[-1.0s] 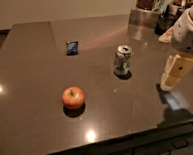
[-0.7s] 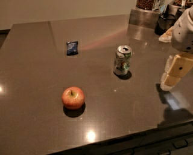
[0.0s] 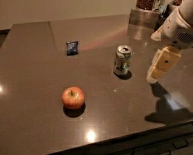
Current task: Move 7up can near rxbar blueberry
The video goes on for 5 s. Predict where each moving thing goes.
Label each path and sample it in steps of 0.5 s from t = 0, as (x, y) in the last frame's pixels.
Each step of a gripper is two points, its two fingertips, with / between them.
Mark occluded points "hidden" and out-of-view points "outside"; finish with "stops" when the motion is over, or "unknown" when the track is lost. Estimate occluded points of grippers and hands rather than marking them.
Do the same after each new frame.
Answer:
green and silver 7up can: (122, 60) (122, 60) (122, 60) (122, 60) (122, 60) (118, 59) (106, 54) (94, 49) (85, 47) (83, 45) (84, 44)
robot gripper: (151, 80)/(152, 37) (139, 77)/(146, 39) (128, 75)/(139, 42) (119, 71)/(133, 44) (115, 67)/(126, 47) (112, 59)/(119, 50) (101, 54)/(108, 45) (89, 49)/(95, 40) (80, 46)/(86, 38) (78, 45)/(84, 37) (78, 44)/(85, 36)

